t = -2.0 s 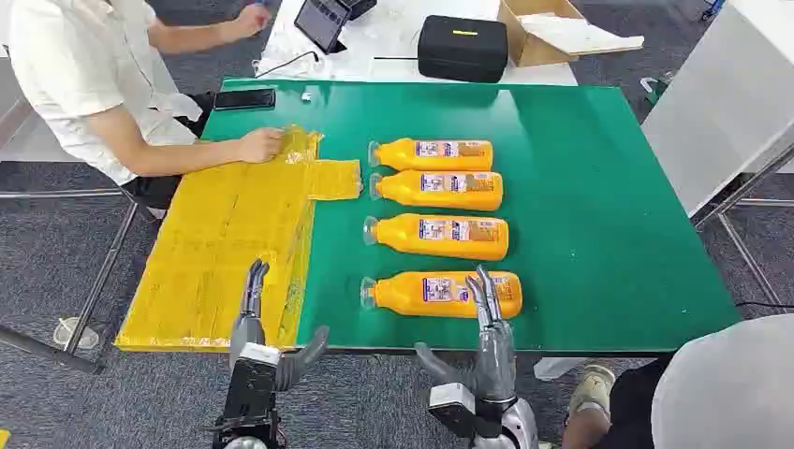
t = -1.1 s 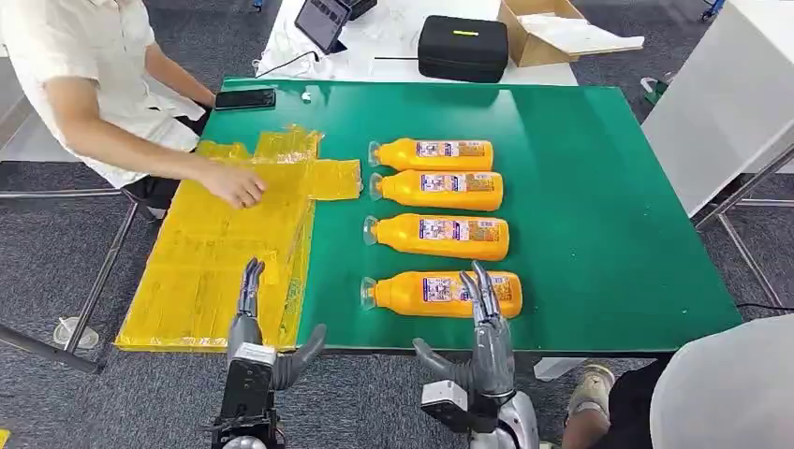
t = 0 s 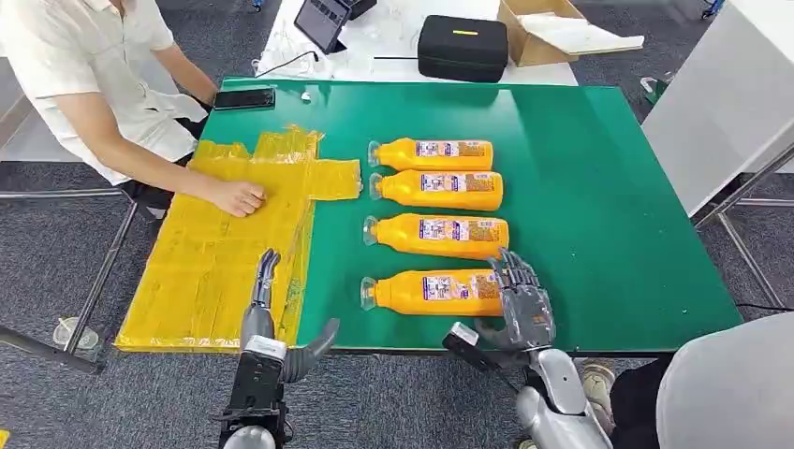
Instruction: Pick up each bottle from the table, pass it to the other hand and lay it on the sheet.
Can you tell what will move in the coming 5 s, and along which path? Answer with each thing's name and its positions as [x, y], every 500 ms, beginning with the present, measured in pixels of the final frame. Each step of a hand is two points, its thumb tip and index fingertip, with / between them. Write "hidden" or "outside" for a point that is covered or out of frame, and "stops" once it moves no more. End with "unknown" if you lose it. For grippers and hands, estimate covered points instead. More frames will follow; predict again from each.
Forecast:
orange detergent bottle: [444, 293] [443, 291] [442, 288] [435, 290] [429, 293] [423, 295] [409, 280] [367, 301] [310, 304] [298, 301] [270, 291]
left robot hand: [335, 320]/[273, 251] [345, 326]/[289, 252] [345, 326]/[290, 252] [339, 328]/[283, 259] [333, 330]/[276, 266] [328, 331]/[269, 273] [334, 340]/[290, 277] [350, 344]/[304, 283] [345, 325]/[320, 263] [335, 318]/[324, 274] [303, 298]/[272, 269]
right robot hand: [476, 322]/[491, 259] [471, 322]/[483, 257] [466, 318]/[473, 249] [461, 325]/[468, 262] [455, 332]/[464, 274] [449, 340]/[459, 287] [432, 335]/[450, 279] [395, 350]/[404, 289] [349, 355]/[354, 289] [328, 356]/[337, 290] [310, 386]/[327, 295]
right hand of operator: outside outside [792, 102]/[780, 82] outside outside outside [787, 159]/[774, 139] [790, 190]/[778, 174] [792, 233]/[784, 217] outside outside

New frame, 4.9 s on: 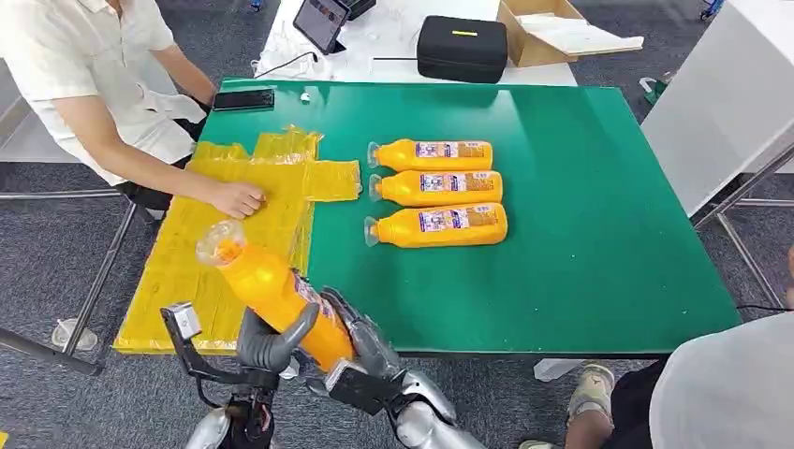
orange detergent bottle: [283, 299] [217, 260] [226, 275] [250, 287] [260, 271] [264, 271] [265, 276] [266, 277] [266, 277] [263, 275] [258, 252]
orange detergent bottle: [439, 226] [439, 226] [439, 226] [439, 226] [439, 226] [439, 226] [439, 226] [441, 226] [450, 267] [454, 277] [453, 274]
left robot hand: [314, 305]/[295, 272] [258, 269]/[181, 260] [251, 301]/[232, 246] [267, 306]/[259, 258] [271, 296]/[266, 246] [290, 296]/[280, 247] [319, 320]/[312, 256] [341, 332]/[323, 259] [356, 328]/[319, 256] [355, 319]/[308, 251] [359, 311]/[310, 245]
right robot hand: [306, 383]/[324, 290] [326, 394]/[340, 313] [392, 326]/[447, 254] [387, 321]/[446, 249] [385, 319]/[443, 247] [386, 320]/[443, 247] [391, 324]/[446, 251] [385, 340]/[416, 266] [460, 322]/[478, 255] [481, 314]/[497, 250] [478, 306]/[491, 240]
left hand of seated person: [262, 192]/[266, 201] [262, 191]/[266, 200] [262, 190]/[266, 198] [261, 190]/[263, 199] [262, 191]/[266, 199] [263, 191]/[267, 200] [263, 189]/[269, 196] [359, 212]/[362, 226] [394, 255]/[390, 274] [358, 251]/[352, 269] [253, 240]/[250, 263]
left hand of operator, red bracelet: outside [717, 206]/[690, 246] [670, 198]/[634, 203] [666, 213]/[631, 218] [680, 211]/[645, 216] [761, 185]/[730, 201] [791, 189]/[775, 202] outside [792, 221]/[784, 231] outside outside
right hand of operator: outside outside outside outside outside outside outside outside [792, 58]/[785, 30] [763, 71]/[741, 50] [725, 95]/[705, 75]

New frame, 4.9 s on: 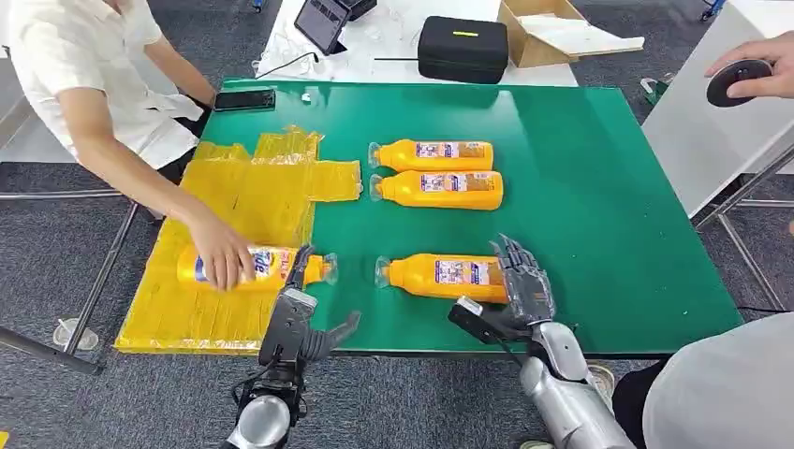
orange detergent bottle: [254, 268] [272, 188] [285, 136] stops
orange detergent bottle: [454, 277] [446, 265] [442, 253] [442, 253] [429, 255] [406, 260] [353, 273] [305, 284] [295, 280] [279, 275] [198, 263]
left robot hand: [359, 313]/[309, 246] [360, 307]/[312, 240] [363, 303]/[316, 238] [362, 303]/[315, 237] [350, 306]/[312, 259] [337, 305]/[306, 266] [328, 296]/[300, 253] [324, 287]/[303, 249] [317, 281]/[301, 250] [304, 270]/[288, 248] [231, 285]/[195, 229]
right robot hand: [479, 309]/[493, 242] [473, 293]/[483, 233] [473, 278]/[478, 232] [474, 278]/[476, 233] [460, 293]/[466, 243] [435, 308]/[443, 254] [387, 324]/[394, 265] [346, 336]/[349, 271] [331, 339]/[339, 266] [323, 351]/[346, 267] [488, 295]/[537, 221]
left hand of seated person: [249, 256]/[247, 278] [269, 180]/[265, 203] [275, 174]/[279, 181] [277, 174]/[280, 181] [275, 171]/[279, 179] [274, 169]/[278, 177] [275, 169]/[278, 176] [267, 160]/[270, 169] [251, 143]/[252, 155] outside outside
left hand of operator, red bracelet: outside outside [790, 189]/[767, 221] outside outside outside outside outside outside [767, 205]/[732, 252] [710, 169]/[679, 195]
right hand of operator: [728, 92]/[707, 73] [711, 107]/[696, 84] [698, 118]/[687, 94] [739, 72]/[716, 68] [763, 73]/[731, 72] [774, 105]/[743, 109] [774, 170]/[749, 172] [782, 207]/[756, 196] [784, 223]/[762, 211] outside outside

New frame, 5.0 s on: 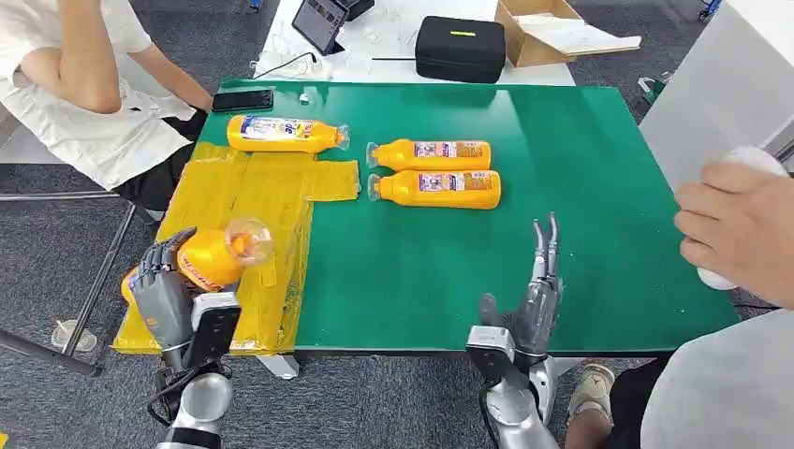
orange detergent bottle: [198, 263] [250, 274] [272, 275] [280, 275] [282, 275] [279, 275] [278, 275] [278, 275] [274, 239] [269, 193] [266, 166]
orange detergent bottle: [438, 190] [438, 190] [438, 190] [441, 191] [442, 191] [442, 190] [451, 249] [450, 272] stops
left robot hand: [231, 285]/[195, 229] [274, 294]/[262, 244] [298, 289]/[292, 240] [321, 293]/[317, 242] [328, 298]/[325, 243] [332, 279]/[288, 215] [330, 277]/[264, 225] [348, 294]/[290, 239] [357, 296]/[301, 234] [363, 293]/[305, 225] [367, 293]/[310, 221]
right robot hand: [488, 295]/[537, 221] [477, 294]/[517, 216] [467, 295]/[498, 218] [437, 288]/[485, 218] [414, 285]/[478, 218] [418, 295]/[478, 229] [408, 314]/[439, 250] [454, 314]/[468, 251] [466, 309]/[475, 246] [465, 304]/[472, 239] [465, 298]/[470, 236]
left hand of seated person: outside outside outside outside [288, 64]/[296, 74] [375, 163]/[372, 178] [398, 243]/[391, 263] [376, 247]/[377, 273] [347, 216]/[346, 241] [319, 181]/[312, 202] [303, 161]/[292, 180]
left hand of operator, red bracelet: [710, 169]/[679, 195] [685, 199]/[651, 209] [702, 209]/[669, 218] [729, 182]/[704, 204] [790, 139]/[780, 174] outside outside outside outside outside outside
right hand of operator: outside outside outside outside outside outside outside [763, 97]/[729, 74] [739, 107]/[708, 87] [710, 120]/[682, 102] [696, 128]/[669, 113]

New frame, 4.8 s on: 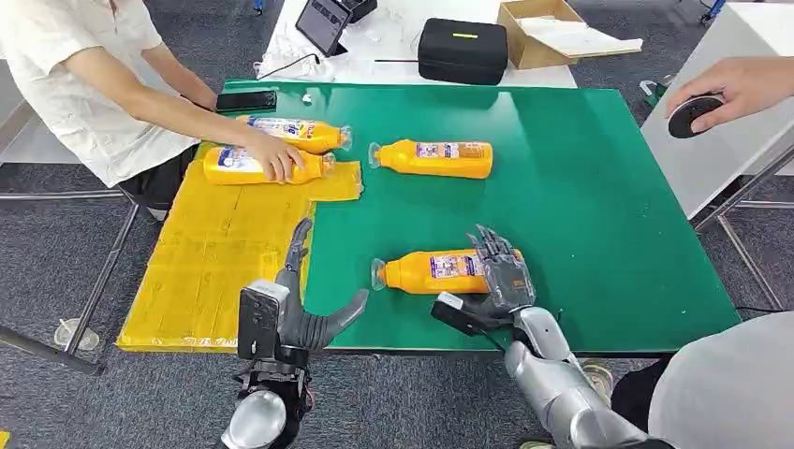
orange detergent bottle: [450, 272] [450, 265] [450, 259] [435, 251] [426, 247] [381, 264] [330, 273] [327, 266] [321, 261] [305, 266] [229, 257]
left robot hand: [366, 291]/[308, 220] [369, 294]/[313, 223] [373, 297]/[319, 226] [369, 293]/[313, 226] [359, 318]/[314, 269] [361, 324]/[320, 269] [366, 310]/[325, 265] [360, 300]/[322, 258] [352, 290]/[313, 253] [333, 281]/[286, 256] [262, 262]/[198, 258]
right robot hand: [464, 301]/[470, 236] [466, 292]/[470, 237] [468, 282]/[470, 238] [459, 284]/[460, 238] [433, 293]/[450, 246] [393, 314]/[408, 259] [352, 332]/[360, 268] [345, 329]/[360, 266] [336, 330]/[358, 266] [319, 350]/[343, 273] [327, 357]/[361, 282]
left hand of seated person: [303, 160]/[292, 179] [304, 162]/[294, 181] [306, 165]/[296, 184] [303, 168]/[293, 187] [304, 164]/[294, 184] [305, 161]/[295, 181] [305, 161]/[295, 181] [305, 161]/[296, 180] [301, 163]/[293, 182] [280, 176]/[274, 194] [232, 193]/[226, 207]
right hand of seated person: [216, 103]/[220, 110] [218, 106]/[221, 114] [219, 110]/[223, 117] [213, 115]/[216, 123] [213, 108]/[217, 115] [212, 105]/[216, 113] [212, 105]/[216, 113] [211, 105]/[214, 113] [211, 106]/[212, 115] [209, 113]/[207, 125] [220, 76]/[227, 76]
left hand of operator, red bracelet: outside outside outside outside outside outside outside outside outside [772, 221]/[775, 251] [730, 196]/[709, 237]
right hand of operator: [692, 128]/[666, 112] [701, 128]/[674, 116] [709, 129]/[681, 121] [758, 91]/[733, 68] outside outside outside outside outside [789, 186]/[774, 171] [789, 156]/[775, 157]

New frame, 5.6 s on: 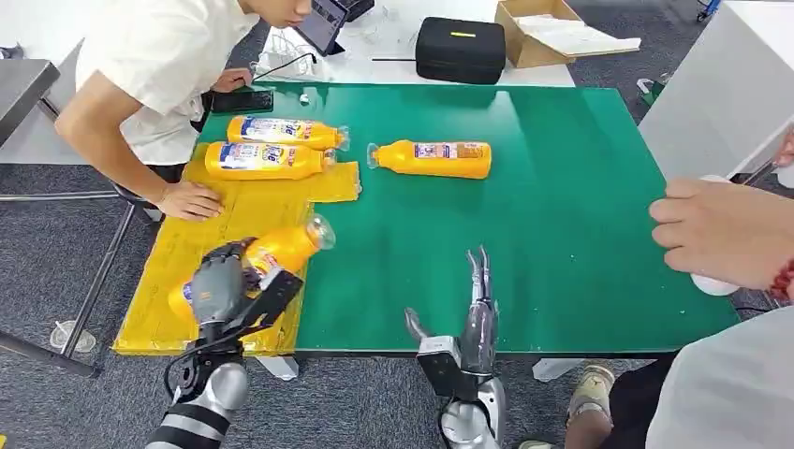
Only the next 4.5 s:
orange detergent bottle: [248, 269] [285, 279] [286, 274] stops
orange detergent bottle: [432, 159] [432, 159] [432, 159] [432, 159] [432, 159] [432, 159] [432, 159] [432, 159] [459, 267] [452, 276]
left robot hand: [273, 275]/[254, 239] [305, 293]/[300, 248] [309, 284]/[305, 238] [310, 283]/[306, 237] [313, 287]/[308, 238] [324, 292]/[305, 233] [340, 298]/[292, 217] [341, 304]/[284, 222] [341, 296]/[282, 220] [365, 311]/[314, 229]
right robot hand: [408, 310]/[470, 252] [393, 309]/[457, 248] [387, 314]/[448, 253] [385, 316]/[444, 255] [384, 320]/[441, 257] [399, 313]/[465, 252] [439, 291]/[530, 237] [408, 315]/[462, 244] [460, 314]/[468, 251] [475, 305]/[482, 240]
left hand of seated person: [217, 195]/[222, 207] [220, 195]/[225, 207] [219, 195]/[223, 208] [220, 196]/[224, 208] [219, 196]/[224, 208] [229, 185]/[232, 197] [254, 156]/[254, 170] [395, 153]/[382, 166] [409, 264]/[393, 282] [351, 259]/[339, 280]
left hand of operator, red bracelet: [672, 184]/[653, 208] [670, 191]/[636, 218] [666, 186]/[638, 213] [686, 164]/[660, 191] [710, 151]/[684, 180] outside outside outside outside outside
right hand of operator: [790, 149]/[775, 161] [788, 161]/[770, 176] [781, 144]/[764, 171] [773, 129]/[761, 166] [769, 131]/[763, 161] outside outside outside [792, 60]/[765, 41] [722, 79]/[690, 65]

